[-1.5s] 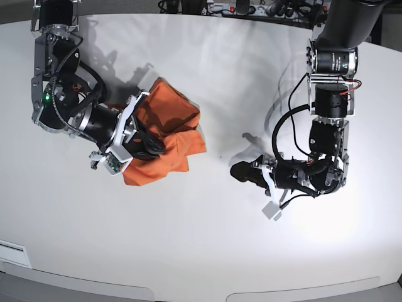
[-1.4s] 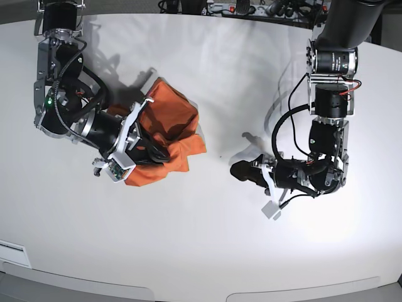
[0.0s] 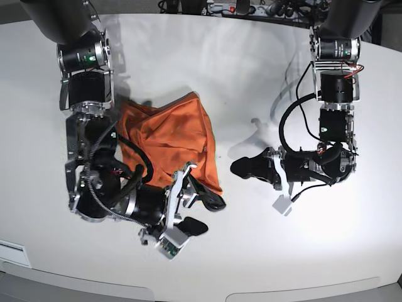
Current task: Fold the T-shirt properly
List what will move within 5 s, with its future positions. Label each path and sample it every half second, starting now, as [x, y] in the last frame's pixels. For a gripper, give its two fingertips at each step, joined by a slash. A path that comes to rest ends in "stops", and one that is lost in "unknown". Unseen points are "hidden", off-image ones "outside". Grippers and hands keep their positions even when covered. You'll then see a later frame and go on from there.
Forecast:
orange T-shirt: [169, 148] [169, 148] [169, 148] [169, 148] [169, 148] [172, 149] [177, 148] [183, 146] stops
robot's left gripper: [235, 171]/[235, 171] [248, 180]/[248, 180] [250, 184]/[250, 184] [253, 185]/[253, 184] [253, 186]/[253, 185] [253, 186]/[253, 185] [253, 186]/[253, 185] [252, 186]/[252, 186] [221, 166]/[221, 166] [220, 111]/[220, 111] [223, 128]/[223, 128]
robot's right gripper: [224, 202]/[209, 224] [205, 96]/[199, 116] [208, 96]/[197, 114] [202, 93]/[192, 112] [198, 100]/[197, 102] [219, 108]/[217, 110] [251, 132]/[250, 135] [267, 137]/[256, 170] [178, 201]/[178, 202] [151, 189]/[151, 190] [148, 156]/[147, 157]

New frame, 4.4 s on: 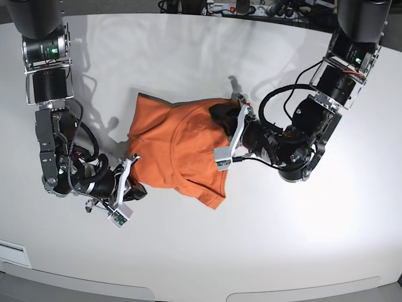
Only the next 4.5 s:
orange T-shirt: [185, 144] [182, 145] [179, 138] [180, 136] [184, 137] stops
robot's left gripper: [214, 115]/[214, 114] [223, 122]/[223, 122] [225, 148]/[225, 148] [229, 163]/[229, 162] [231, 185]/[231, 185] [271, 165]/[271, 165] [274, 27]/[274, 26] outside outside [266, 8]/[266, 8]
robot's right gripper: [149, 195]/[148, 196] [152, 161]/[151, 161] [156, 121]/[155, 122] [122, 116]/[122, 117] [97, 140]/[96, 140] [60, 83]/[59, 84] [57, 16]/[57, 16] outside outside [123, 12]/[123, 12]

